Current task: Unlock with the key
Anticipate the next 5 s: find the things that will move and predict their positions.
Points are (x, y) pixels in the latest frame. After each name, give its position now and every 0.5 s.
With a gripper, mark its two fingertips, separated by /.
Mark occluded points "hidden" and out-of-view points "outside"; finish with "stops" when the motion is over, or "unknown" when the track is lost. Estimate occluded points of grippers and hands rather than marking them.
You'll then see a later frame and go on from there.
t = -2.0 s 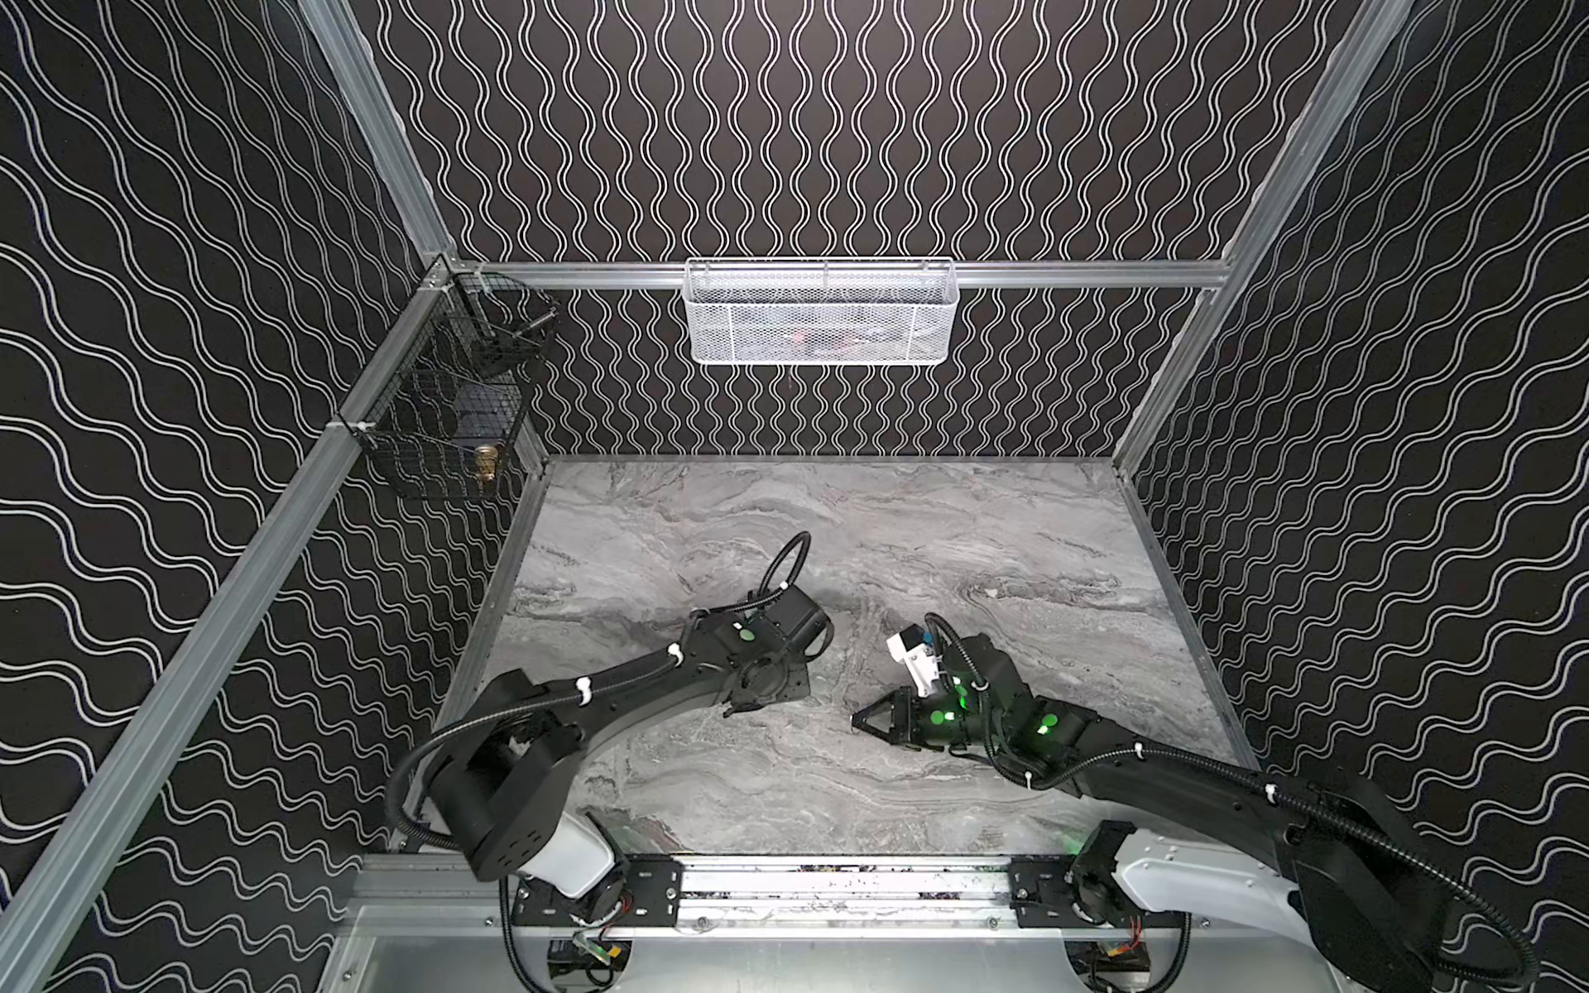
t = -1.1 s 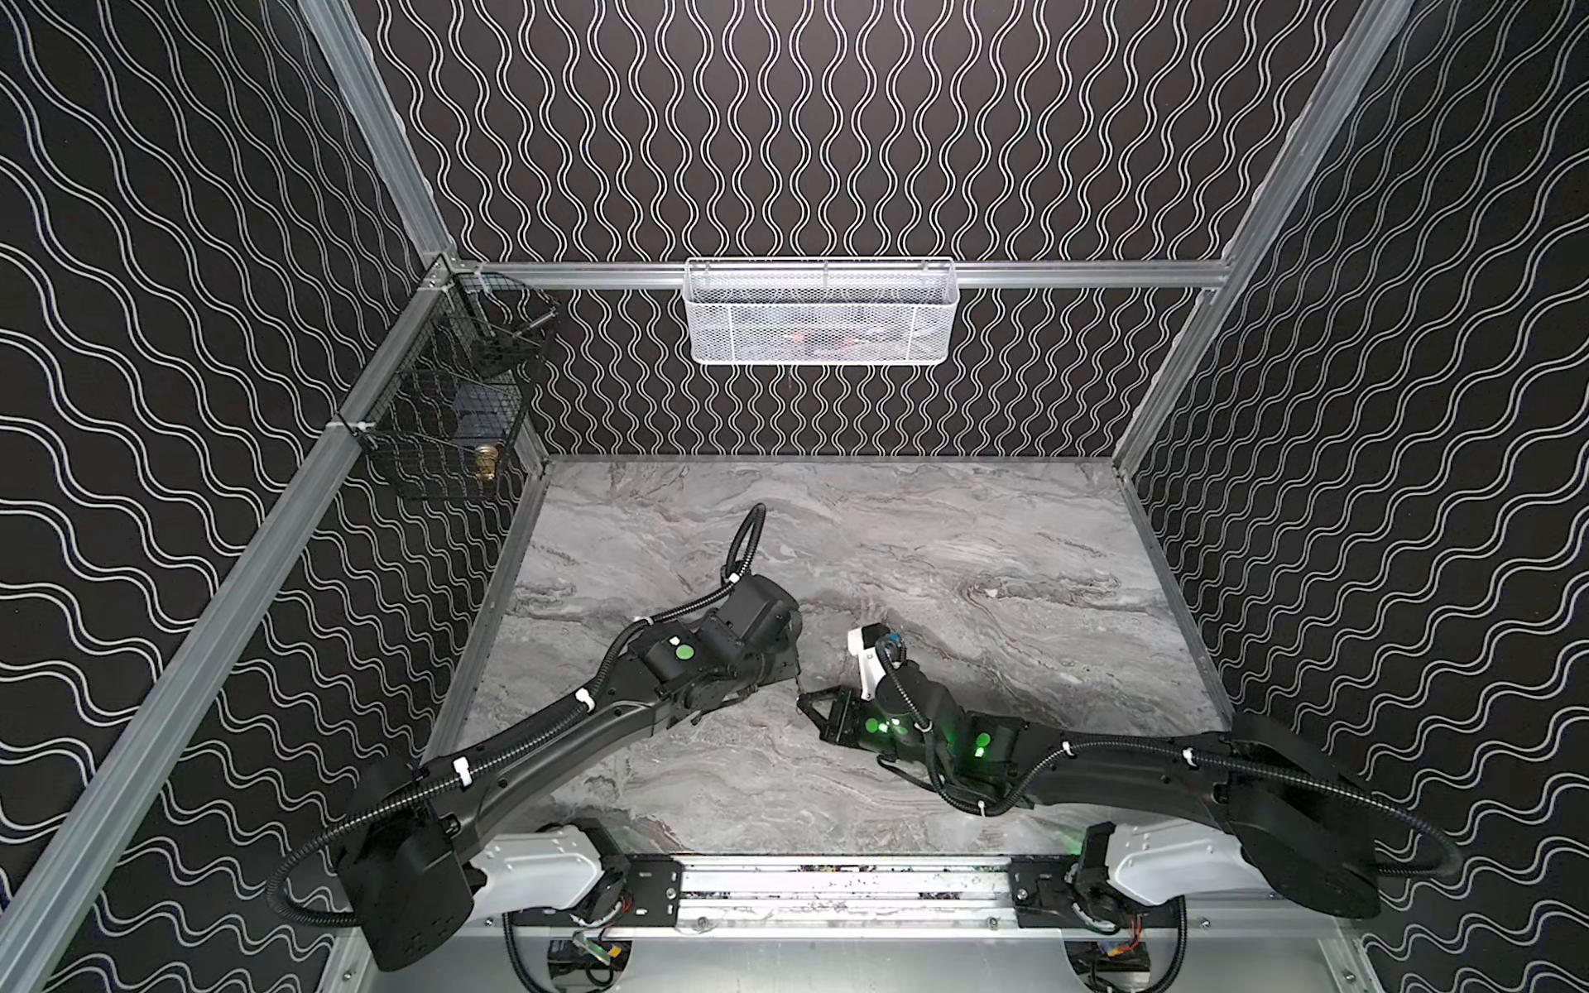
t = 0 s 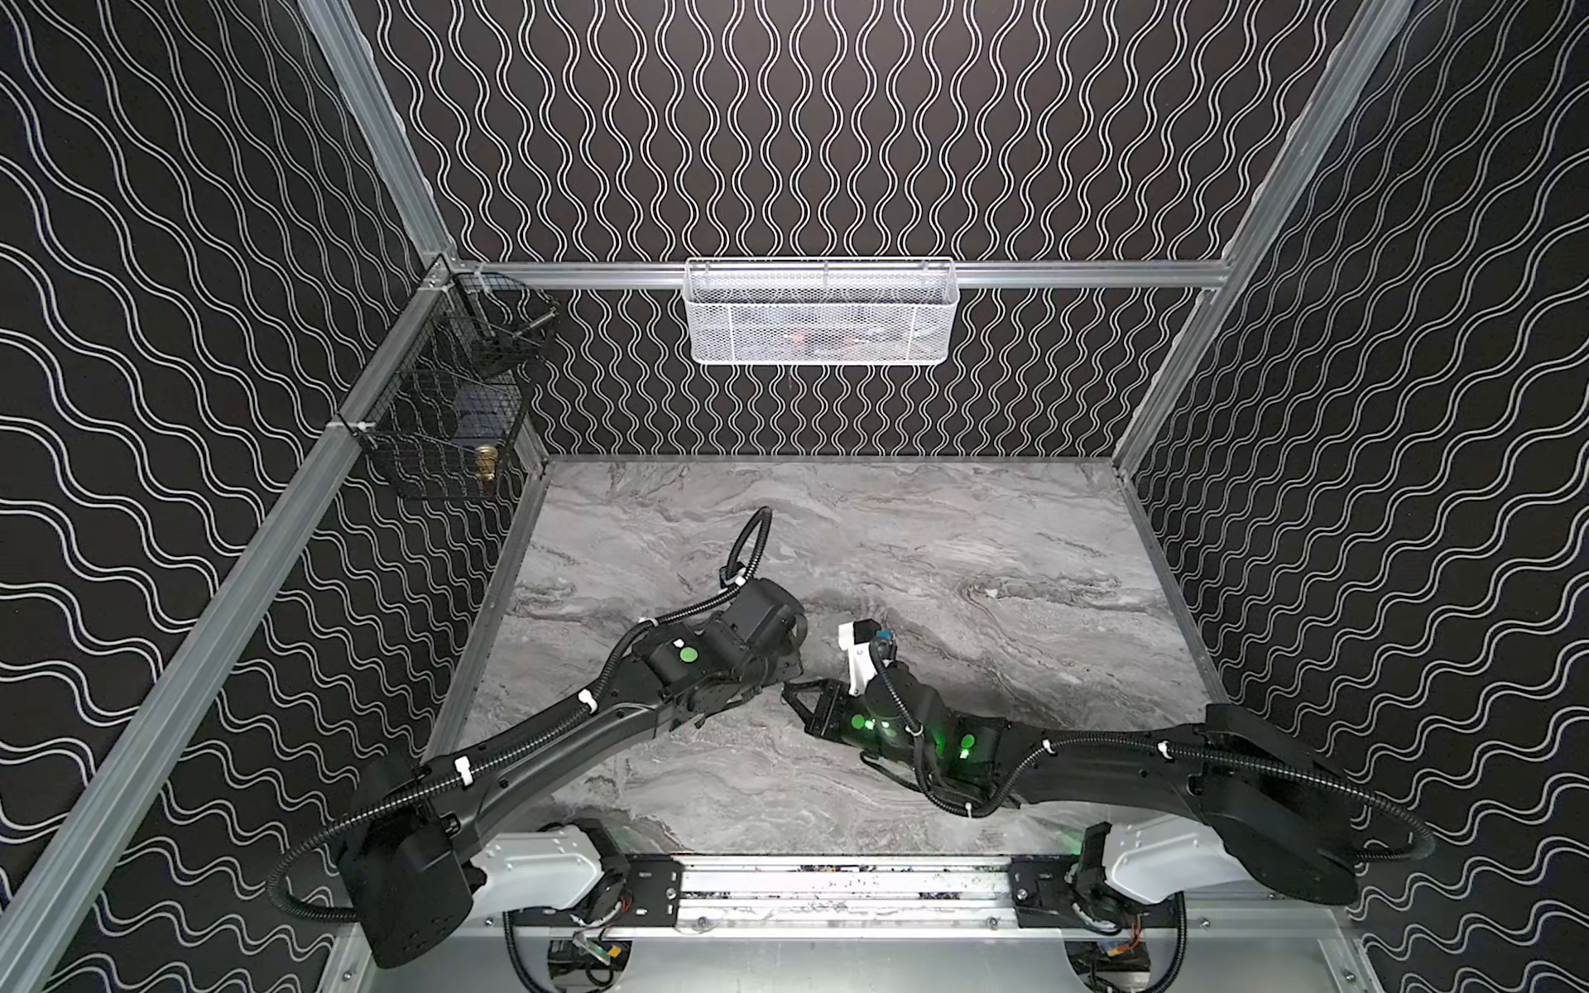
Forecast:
robot's right gripper: (786, 690)/(787, 690) (788, 687)/(788, 687) (789, 679)/(790, 679) (792, 672)/(793, 672) (805, 661)/(806, 661) (799, 663)/(805, 664) (797, 664)/(804, 665) (790, 651)/(796, 653) stops

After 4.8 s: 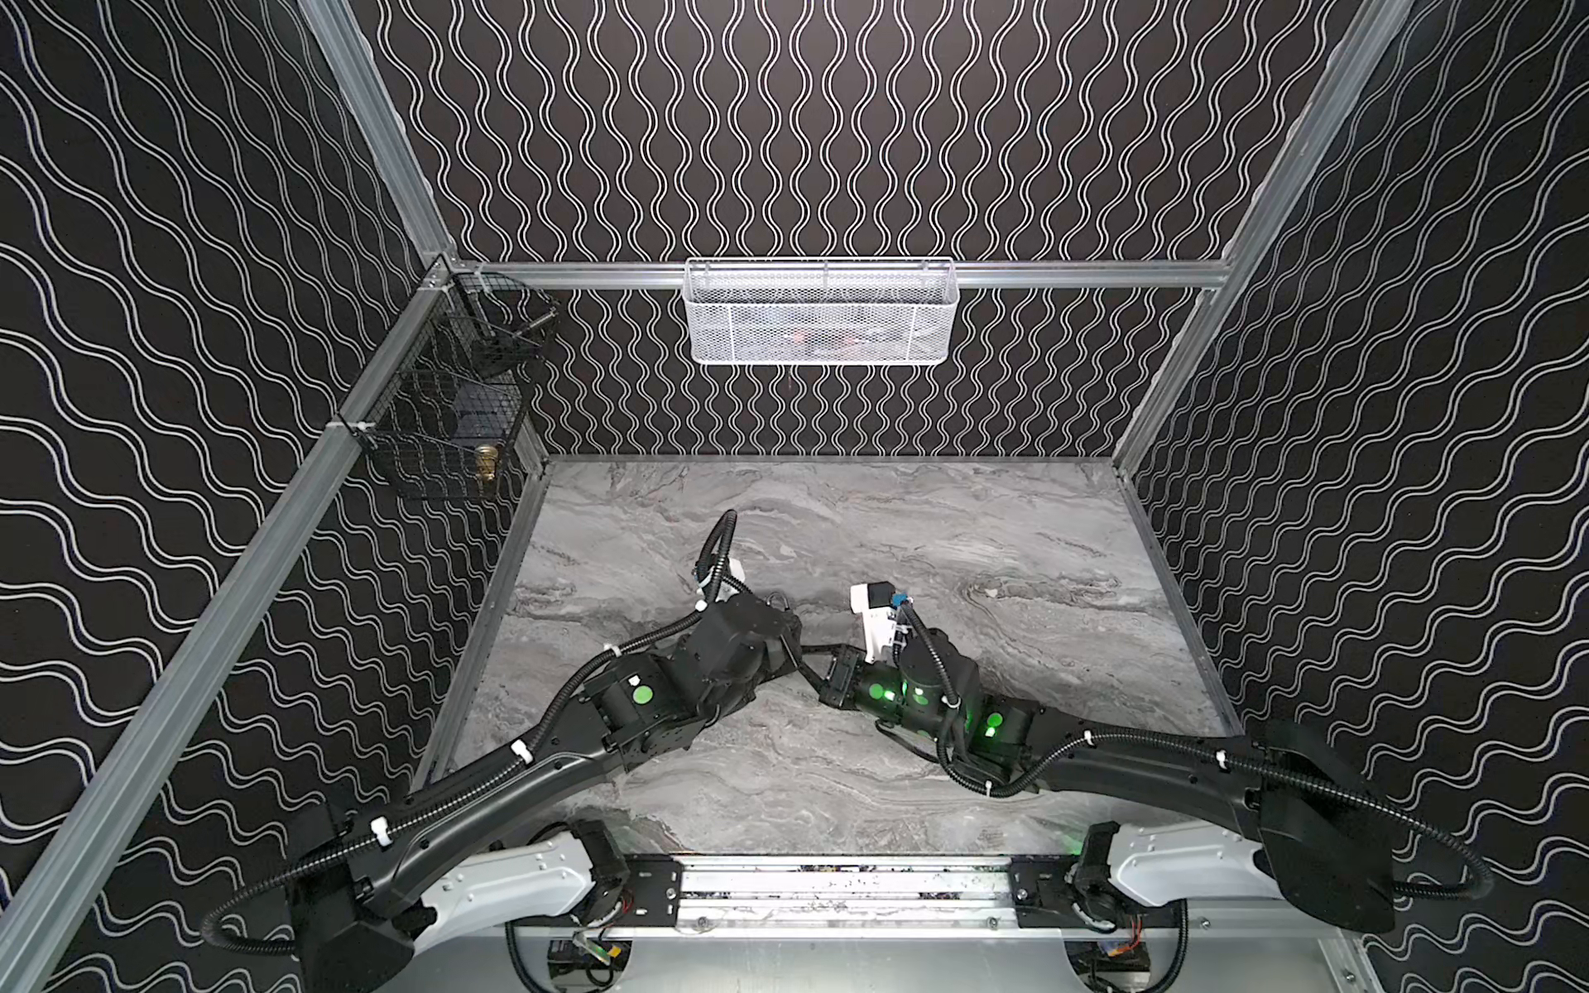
blue padlock: (777, 613) (781, 611) (784, 607) (792, 599) (803, 593) (808, 593) (813, 592) (808, 591) (798, 600) (791, 610) (777, 621)
robot's left gripper: (778, 634)/(800, 624) (784, 629)/(804, 618) (787, 626)/(806, 614) (794, 619)/(812, 607) (805, 608)/(821, 595) (809, 610)/(825, 597) (813, 614)/(828, 600) (809, 605)/(824, 593) (794, 621)/(812, 610) (794, 624)/(814, 614) (769, 628)/(792, 626)
robot's right gripper: (792, 651)/(792, 651) (796, 646)/(796, 646) (796, 641)/(796, 641) (801, 634)/(801, 634) (807, 622)/(807, 622) (812, 625)/(812, 625) (813, 627)/(814, 627) (810, 621)/(810, 621) (804, 637)/(805, 637) (803, 640)/(809, 638) (822, 633)/(843, 625)

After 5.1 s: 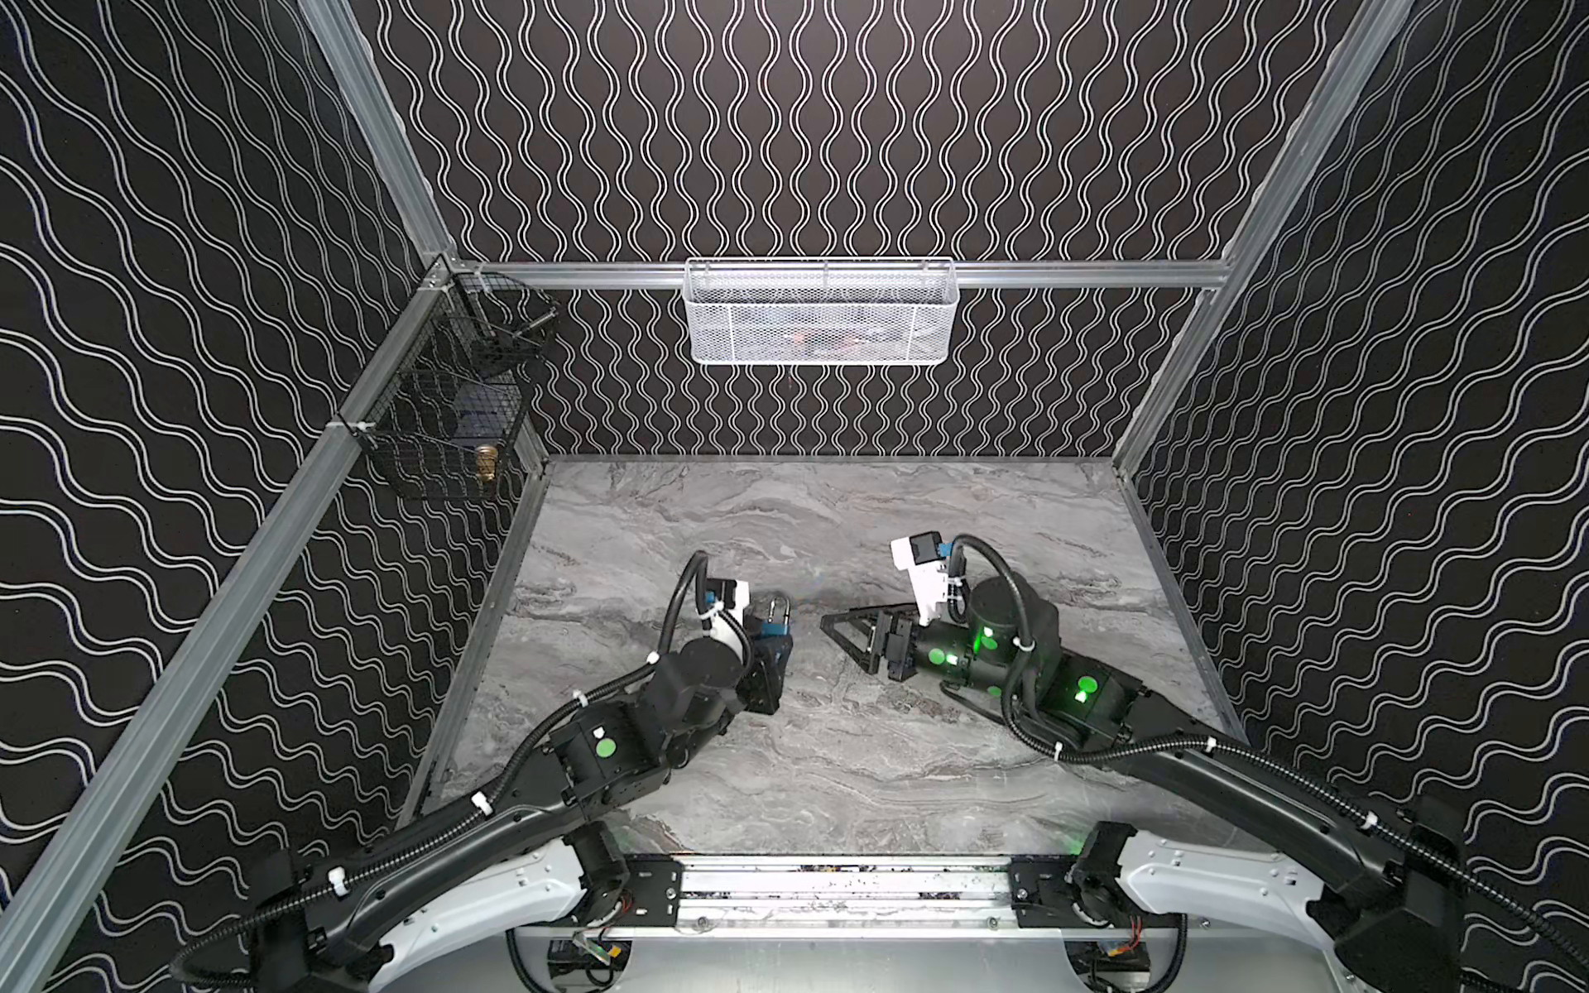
blue padlock: (775, 623) (790, 645) (789, 645) (788, 645) (792, 643) hidden hidden hidden hidden (854, 717) (854, 717)
robot's left gripper: (765, 638)/(789, 641) (780, 647)/(802, 660) (780, 644)/(801, 659) (775, 646)/(797, 660) (782, 636)/(804, 649) (832, 661)/(856, 667) (867, 704)/(891, 707) (863, 716)/(886, 720) (838, 708)/(903, 713) (729, 624)/(794, 610) (568, 630)/(629, 609)
robot's right gripper: (824, 623)/(848, 615) (804, 610)/(843, 598) (798, 607)/(841, 592) (809, 611)/(852, 594) (860, 623)/(904, 612) (943, 624)/(991, 632) (970, 626)/(1016, 643) (976, 629)/(1021, 647) (983, 613)/(1029, 632) (1055, 583)/(1109, 618) (1075, 599)/(1136, 627)

